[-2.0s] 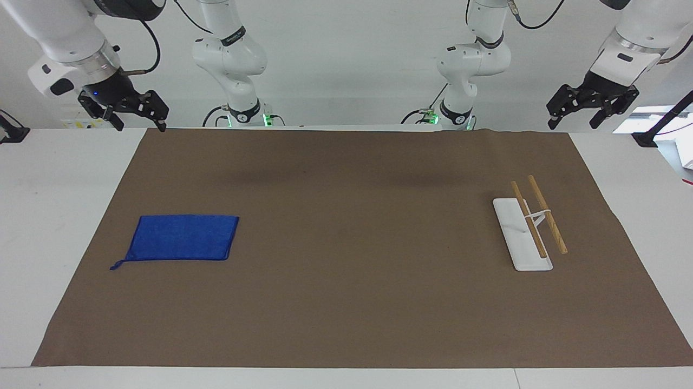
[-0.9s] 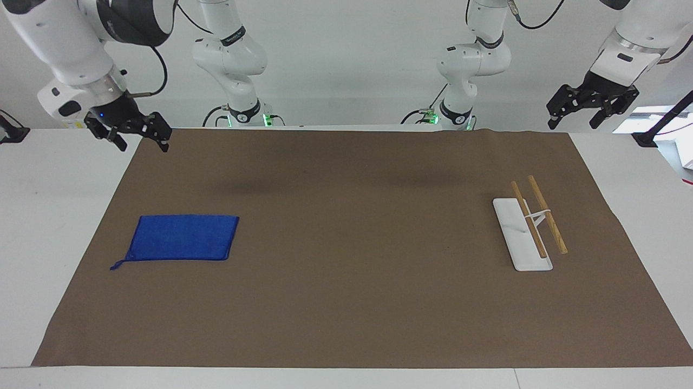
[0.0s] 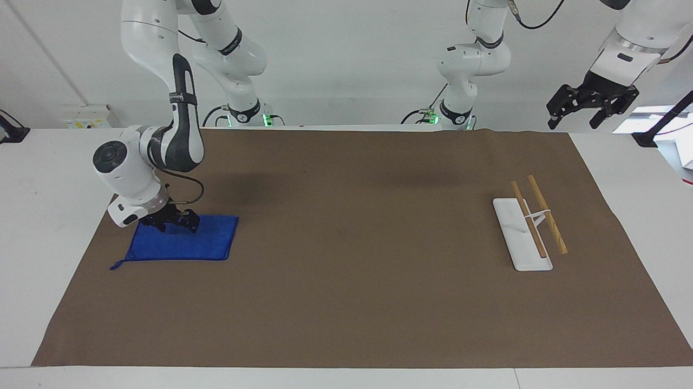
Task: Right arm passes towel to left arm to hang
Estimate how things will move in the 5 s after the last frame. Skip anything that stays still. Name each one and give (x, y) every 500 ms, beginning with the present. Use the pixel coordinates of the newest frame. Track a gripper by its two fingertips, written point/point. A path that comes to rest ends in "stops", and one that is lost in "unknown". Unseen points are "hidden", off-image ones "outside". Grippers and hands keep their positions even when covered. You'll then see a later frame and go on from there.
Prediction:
blue towel: (183, 238) (183, 238) (183, 238) (187, 234) (214, 221) (258, 196) (314, 174) (337, 165) (348, 161) (352, 160) (353, 159)
robot's left gripper: (554, 126)/(593, 125) (554, 126)/(593, 125) (554, 124)/(593, 123) (559, 123)/(598, 121) (562, 124)/(597, 117) (521, 155)/(550, 143) (455, 175)/(471, 156) (407, 167)/(415, 146) (373, 159)/(381, 141) (376, 157)/(381, 145) (380, 156)/(383, 149)
robot's right gripper: (165, 229)/(194, 230) (167, 231)/(194, 230) (173, 231)/(196, 230) (183, 229)/(186, 229) (201, 213)/(204, 212) (246, 189)/(249, 188) (305, 166)/(307, 167) (324, 159)/(326, 160) (343, 153)/(345, 154) stops

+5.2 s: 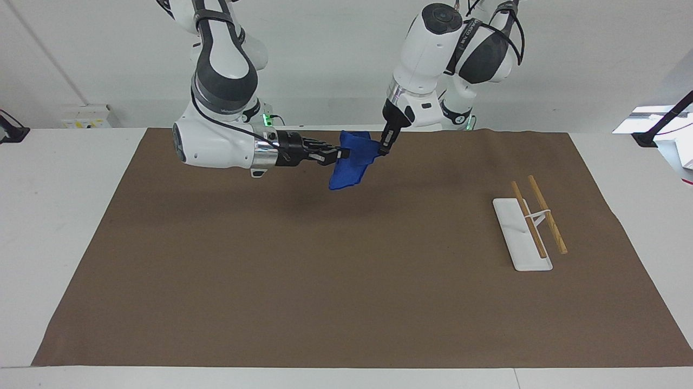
blue towel: (354, 159) (365, 165) (409, 189) (465, 200) (518, 206) (547, 217) (552, 225) (545, 228) (546, 225) (535, 229) (535, 229)
robot's left gripper: (382, 155)/(383, 152) (395, 157)/(396, 156) (430, 163)/(430, 163) (498, 171)/(498, 170) (542, 182)/(543, 181) (614, 196)/(614, 195) (609, 197)/(610, 196) (594, 202)/(594, 202) (595, 202)/(597, 198) (579, 204)/(596, 184) (558, 155)/(588, 140)
robot's right gripper: (346, 152)/(348, 153) (350, 154)/(353, 157) (281, 172)/(309, 175) (196, 162)/(233, 164) (146, 116)/(188, 122) (141, 122)/(182, 127) (142, 122)/(183, 127) (143, 123)/(184, 127) (150, 124)/(191, 127) (141, 124)/(182, 128) (138, 124)/(178, 128)

